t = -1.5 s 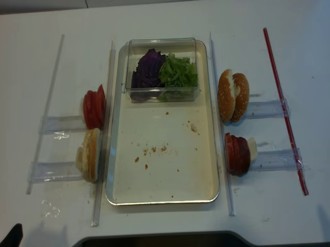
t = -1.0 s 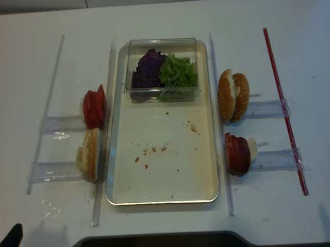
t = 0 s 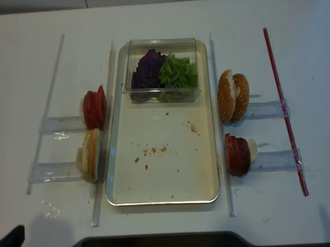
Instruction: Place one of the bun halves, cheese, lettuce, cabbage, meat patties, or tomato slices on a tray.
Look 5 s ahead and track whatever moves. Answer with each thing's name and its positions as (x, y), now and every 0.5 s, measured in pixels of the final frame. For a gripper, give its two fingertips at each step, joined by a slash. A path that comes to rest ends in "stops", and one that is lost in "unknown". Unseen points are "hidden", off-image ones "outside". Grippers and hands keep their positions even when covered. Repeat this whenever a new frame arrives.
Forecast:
bun half with golden crust: (94, 155) (94, 155) (94, 155) (94, 155) (94, 155) (94, 155) (94, 154) (93, 154) (93, 151) (108, 153) (142, 155)
black gripper: (19, 225)/(23, 226) (25, 202)/(32, 203) (31, 179)/(41, 179) (71, 161)/(82, 162) (93, 152)/(106, 153) (92, 152)/(106, 153) (90, 150)/(102, 151) (89, 149)/(98, 150) (89, 145)/(99, 147) (100, 147)/(110, 149) (131, 148)/(141, 151)

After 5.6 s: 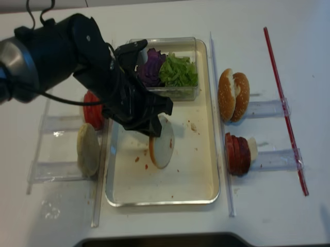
bun half with golden crust: (162, 142) (161, 142) (158, 143) (155, 145) (153, 146) stops
black gripper: (150, 135)/(159, 137) (148, 135)/(160, 136) (142, 137)/(162, 137) (136, 140)/(160, 139) (133, 140)/(156, 139) (121, 116)/(145, 118) (99, 86)/(125, 89) (55, 81)/(83, 82) (18, 130)/(43, 128) (5, 211)/(18, 207) (7, 223)/(13, 222)

